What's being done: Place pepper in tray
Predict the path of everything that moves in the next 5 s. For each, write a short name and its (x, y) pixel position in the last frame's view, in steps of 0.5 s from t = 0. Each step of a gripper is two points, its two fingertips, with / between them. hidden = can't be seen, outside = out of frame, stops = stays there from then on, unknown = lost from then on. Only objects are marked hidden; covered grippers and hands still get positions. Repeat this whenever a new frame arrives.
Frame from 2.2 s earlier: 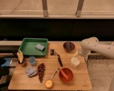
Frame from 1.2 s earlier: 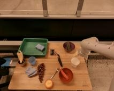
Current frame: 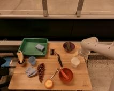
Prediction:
robot's right gripper: (75, 56)/(87, 59) (73, 56)/(85, 57) (67, 55)/(79, 54) (62, 59)/(73, 56) (59, 65)/(70, 61) (59, 68)/(69, 64) (59, 68)/(69, 64) (58, 69)/(68, 65) (57, 70)/(67, 65) (56, 70)/(66, 66) (57, 70)/(65, 67)

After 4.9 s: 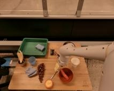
red chili pepper: (64, 74) (65, 75) (66, 75) (66, 75) (68, 71) (68, 62) (66, 55) (63, 50) (63, 50) (61, 50) (55, 48)
robot's right gripper: (57, 70)/(66, 66) (60, 69)/(63, 68) (61, 68)/(62, 68) (61, 68)/(62, 68) (64, 64)/(64, 64) (66, 56)/(67, 55) (64, 49)/(64, 48) (62, 44)/(62, 44) (62, 44)/(62, 44) (61, 45)/(61, 44) (52, 43)/(53, 42)

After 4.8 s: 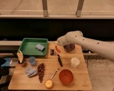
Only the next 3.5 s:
red chili pepper: (58, 49) (51, 47) (45, 44) (41, 45) (39, 48) (39, 47) (40, 47) (37, 51)
robot's right gripper: (56, 43)/(57, 43) (49, 41)/(49, 41) (43, 38)/(44, 38) (38, 40)/(39, 39) (37, 43)/(37, 43) (36, 43)/(39, 41) (34, 43)/(41, 40) (34, 43)/(41, 39)

